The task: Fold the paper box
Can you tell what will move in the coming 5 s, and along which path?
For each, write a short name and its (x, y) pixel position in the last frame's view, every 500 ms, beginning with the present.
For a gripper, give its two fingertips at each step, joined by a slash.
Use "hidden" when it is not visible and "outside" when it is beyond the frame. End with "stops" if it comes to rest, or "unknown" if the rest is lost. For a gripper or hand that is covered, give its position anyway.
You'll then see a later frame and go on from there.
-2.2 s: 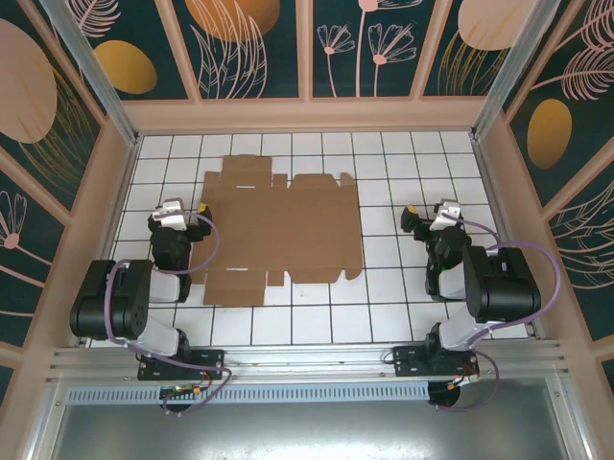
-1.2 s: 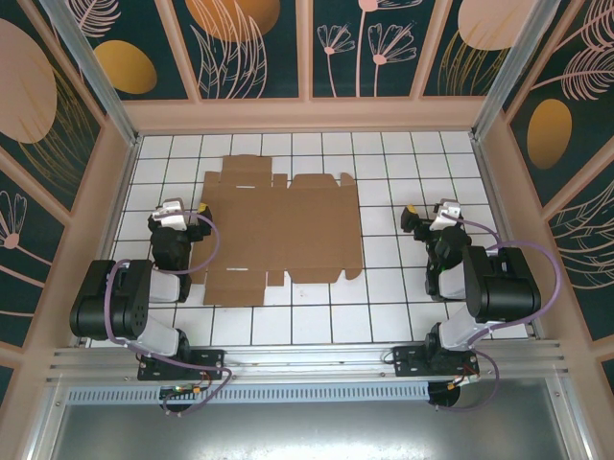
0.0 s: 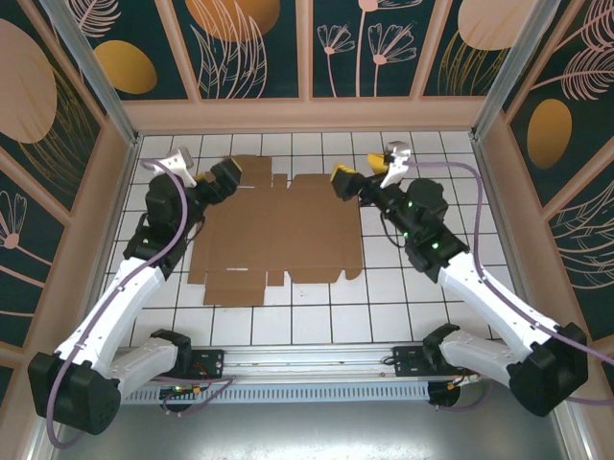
brown cardboard box blank: (272, 231) (272, 231) (272, 231) (278, 229) (290, 228) (296, 233) (296, 233) (296, 233) (291, 236) (285, 239) (290, 226)
robot's left gripper: (205, 174)/(232, 162) (242, 219)/(243, 219) (240, 222)/(240, 222) (252, 211)/(252, 211) (290, 190)/(290, 190) (300, 188)/(300, 188) (293, 220)/(293, 220) (285, 226)/(285, 226) (278, 225)/(278, 225) (269, 219)/(269, 219) (268, 171)/(277, 158)
robot's right gripper: (336, 166)/(366, 158) (326, 209)/(342, 209) (326, 214)/(327, 214) (338, 232)/(338, 232) (307, 260)/(307, 260) (330, 202)/(340, 205) (378, 162)/(395, 171) (373, 187)/(383, 194) (370, 193)/(373, 195) (368, 204)/(368, 204) (379, 202)/(379, 202)

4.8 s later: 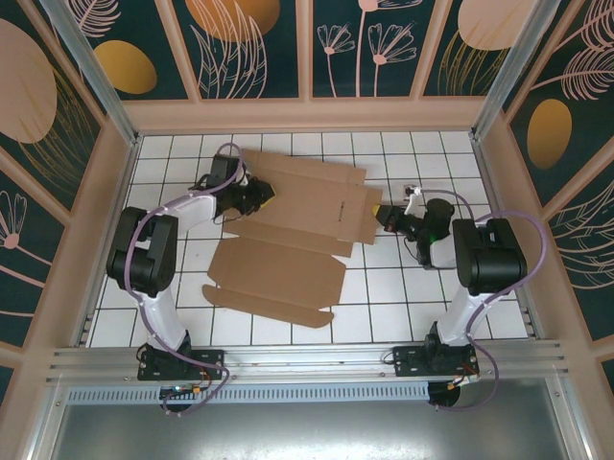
brown cardboard box blank: (287, 236) (296, 212) (294, 211) (293, 211) (288, 216) (275, 227) (268, 227) (271, 224) (269, 222) stops
robot's left gripper: (270, 198)/(273, 195) (263, 158)/(279, 134) (275, 153)/(294, 130) (273, 154)/(291, 131) (279, 151)/(286, 142) (283, 157)/(283, 157) (286, 161)/(286, 161) (288, 155)/(288, 155) (283, 161)/(283, 160) (270, 171)/(270, 171) (263, 178)/(263, 178)
robot's right gripper: (375, 207)/(375, 207) (382, 195)/(382, 195) (380, 195)/(380, 195) (377, 197)/(377, 197) (376, 199)/(376, 199) (377, 195)/(387, 189) (345, 169)/(346, 169) (264, 250)/(264, 250) (263, 253)/(263, 253) (269, 252)/(269, 252) (271, 253)/(272, 253)

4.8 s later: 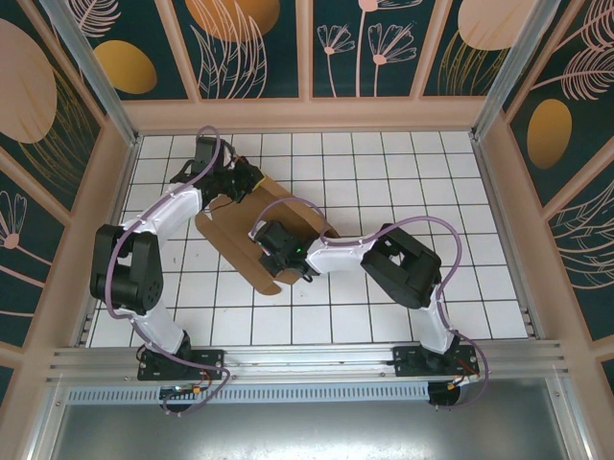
brown cardboard box blank: (264, 222) (265, 222) (268, 219) (270, 216) (272, 215) (274, 214) (276, 214) (276, 213) (271, 214) (269, 219) (270, 222)
robot's left gripper: (262, 179)/(262, 179) (266, 173)/(266, 173) (265, 170)/(266, 170) (267, 166)/(267, 166) (267, 168)/(270, 165) (265, 177)/(270, 170) (273, 178)/(275, 174) (277, 173)/(277, 171) (260, 170)/(260, 169) (262, 172)/(262, 172) (258, 174)/(258, 174)
robot's right gripper: (272, 253)/(272, 253) (273, 253)/(273, 253) (261, 241)/(267, 233) (301, 165)/(312, 159) (299, 184)/(312, 180) (298, 192)/(308, 187) (299, 190)/(308, 186) (302, 189)/(310, 185) (319, 165)/(333, 163) (332, 143)/(345, 148) (322, 165)/(336, 172)

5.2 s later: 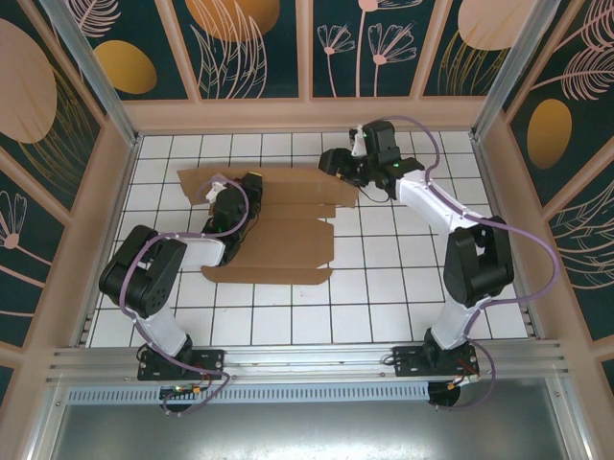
brown cardboard box blank: (271, 222) (270, 222) (270, 223) (268, 223) (268, 221) (270, 217) (272, 214) stops
robot's right gripper: (320, 165)/(334, 172) (309, 176)/(324, 184) (303, 173)/(312, 183) (336, 187)/(349, 191) (329, 219)/(338, 220) (329, 209)/(342, 213) (325, 204)/(336, 209) (335, 195)/(345, 199) (338, 191)/(344, 195) (334, 193)/(343, 199) (328, 192)/(333, 198)

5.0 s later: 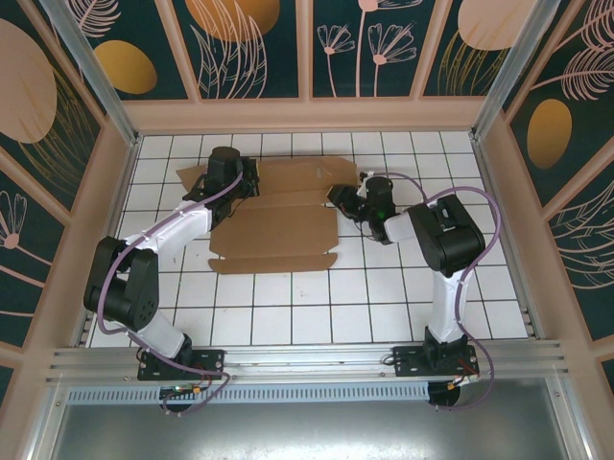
brown cardboard box blank: (272, 212) (272, 214) (267, 215) (267, 215) (267, 215) (266, 217) (265, 220) (263, 223) (261, 234) (264, 228) (270, 221)
robot's left gripper: (256, 166)/(256, 166) (257, 167)/(257, 167) (256, 170)/(256, 170) (255, 171)/(255, 171) (255, 171)/(255, 171) (256, 170)/(256, 170) (257, 169)/(257, 169) (256, 170)/(256, 169) (255, 193)/(255, 192) (260, 167)/(260, 167) (263, 160)/(263, 160)
robot's right gripper: (328, 193)/(333, 198) (319, 189)/(324, 195) (310, 191)/(315, 198) (321, 196)/(329, 203) (344, 189)/(359, 187) (343, 176)/(360, 166) (331, 182)/(337, 178) (332, 186)/(338, 184) (331, 199)/(335, 198) (335, 179)/(350, 172) (285, 236)/(286, 235)

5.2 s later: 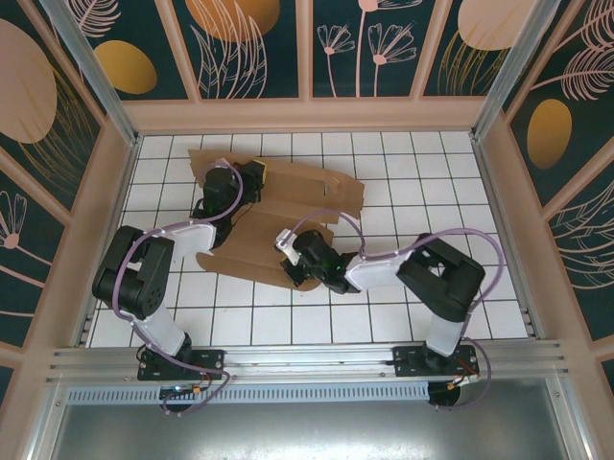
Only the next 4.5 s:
brown cardboard box blank: (272, 219) (271, 219) (267, 218) (266, 218) (264, 218) (262, 219) stops
robot's left gripper: (264, 165)/(264, 165) (260, 172)/(260, 172) (258, 171)/(258, 170) (258, 172)/(258, 172) (258, 172)/(258, 171) (259, 170)/(259, 170) (258, 170)/(258, 170) (258, 170)/(258, 170) (257, 174)/(257, 174) (254, 174)/(254, 174)
robot's right gripper: (284, 259)/(285, 259) (294, 254)/(294, 254) (298, 228)/(300, 227) (374, 166)/(379, 164) (349, 191)/(354, 186) (337, 197)/(343, 188) (331, 196)/(337, 186) (321, 205)/(327, 194) (321, 200)/(328, 190) (323, 192)/(329, 185)

